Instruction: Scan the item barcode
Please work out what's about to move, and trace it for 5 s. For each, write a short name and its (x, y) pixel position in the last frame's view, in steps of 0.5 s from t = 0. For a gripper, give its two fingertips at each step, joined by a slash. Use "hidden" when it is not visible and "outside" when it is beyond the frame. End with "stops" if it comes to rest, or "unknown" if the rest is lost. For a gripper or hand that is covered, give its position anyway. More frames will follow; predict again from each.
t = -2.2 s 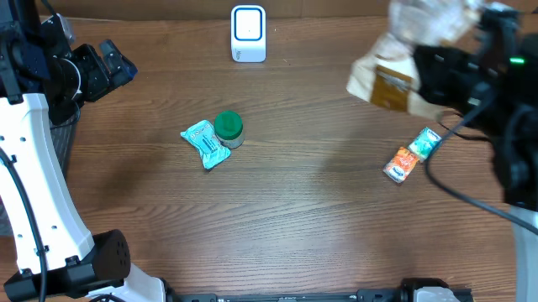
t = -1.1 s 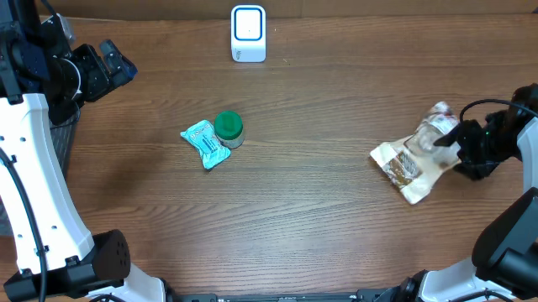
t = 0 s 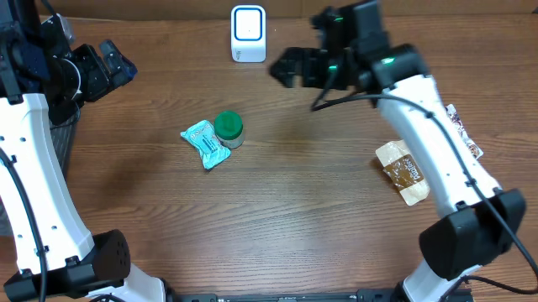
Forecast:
jar with green lid: (229, 129) (229, 129) (229, 129) hidden hidden hidden (243, 155) (243, 158) (244, 161) (245, 160) (253, 125)
robot's right gripper: (266, 72)/(301, 71) (221, 106)/(258, 98) (218, 121)/(250, 109) (216, 137)/(240, 125) (230, 139)/(250, 128) (258, 163)/(266, 137) (244, 172)/(246, 134) (233, 153)/(266, 134) (236, 167)/(257, 137) (242, 170)/(256, 147) (245, 167)/(259, 151)

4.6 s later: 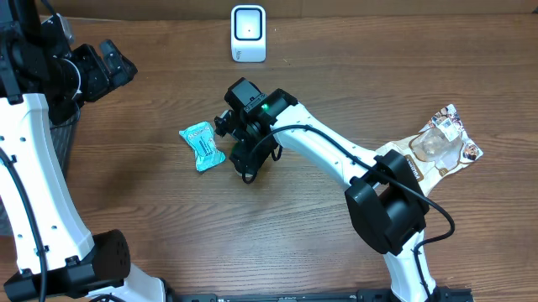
jar with green lid: (245, 160) (255, 117) (266, 73) (274, 50) (272, 49) (249, 67) hidden hidden hidden hidden hidden
robot's right gripper: (243, 169)/(256, 149) (240, 161)/(255, 145) (259, 78)/(270, 74) (298, 43)/(296, 46) (284, 58)/(292, 59) (246, 42)/(267, 27) (244, 7)/outside (254, 9)/outside (253, 28)/(261, 6) (283, 32)/(304, 12) (362, 87)/(386, 88)

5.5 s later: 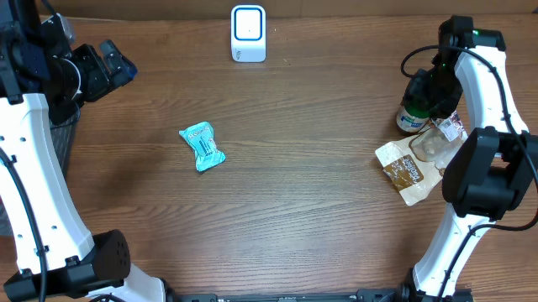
teal wipes packet: (203, 146) (203, 146) (203, 146) (203, 146) (203, 146) (202, 147) (212, 147) (243, 147) (307, 142) (320, 153) (320, 153)
robot's right gripper: (406, 105)/(428, 114) (402, 107)/(429, 118) (392, 84)/(421, 97) (282, 71)/(313, 79) (213, 133)/(238, 131) (211, 151)/(227, 151) (217, 160)/(218, 160) (249, 159)/(249, 159) (316, 144)/(316, 143) (298, 155)/(299, 155) (284, 145)/(302, 139)

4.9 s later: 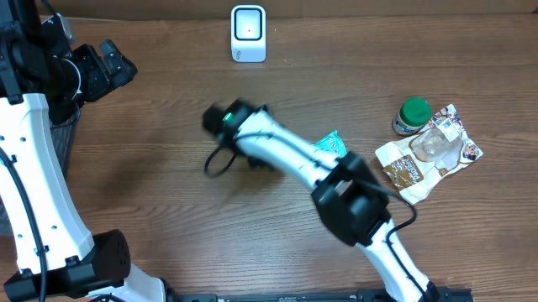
teal wipes packet: (320, 153) (320, 153) (320, 155) (304, 154) (325, 139) (328, 142) (320, 156) (320, 156) (320, 156) (319, 156) (315, 159)
robot's right gripper: (282, 151)/(294, 146) (310, 129)/(333, 128) (330, 142)/(347, 144) (322, 153)/(322, 153) (333, 150)/(333, 150) (350, 143)/(350, 143) (284, 170)/(297, 165) (267, 155)/(296, 146) (340, 125)/(360, 125) (330, 146)/(344, 147) (328, 153)/(329, 153)

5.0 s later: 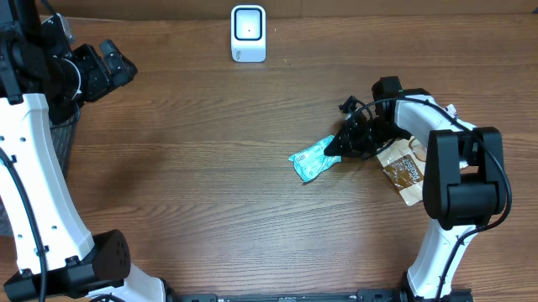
teal wipes packet: (315, 159) (304, 125) (314, 82) hidden hidden hidden (251, 21) (252, 19) (252, 14) hidden (295, 126)
robot's right gripper: (328, 153)/(329, 153) (321, 119)/(321, 119) (335, 79)/(335, 79) (347, 79)/(348, 79) (300, 36)/(300, 36) outside (257, 19)/(257, 19) (260, 14)/(260, 14) (260, 11)/(260, 11) outside (297, 103)/(297, 103)

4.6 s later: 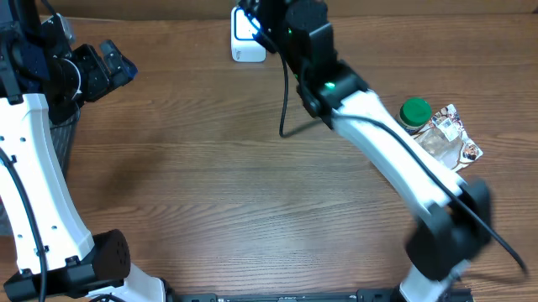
teal wipes packet: hidden (295, 126) (332, 139) (360, 149) stops
robot's right gripper: outside (315, 118)/(315, 118) (378, 139)/(379, 139) (368, 139)/(398, 138) (380, 107)/(431, 112) (411, 180)/(466, 179) (433, 145)/(490, 153) (409, 142)/(454, 141) (386, 164)/(426, 161) (379, 169)/(417, 168) (379, 169)/(417, 168)

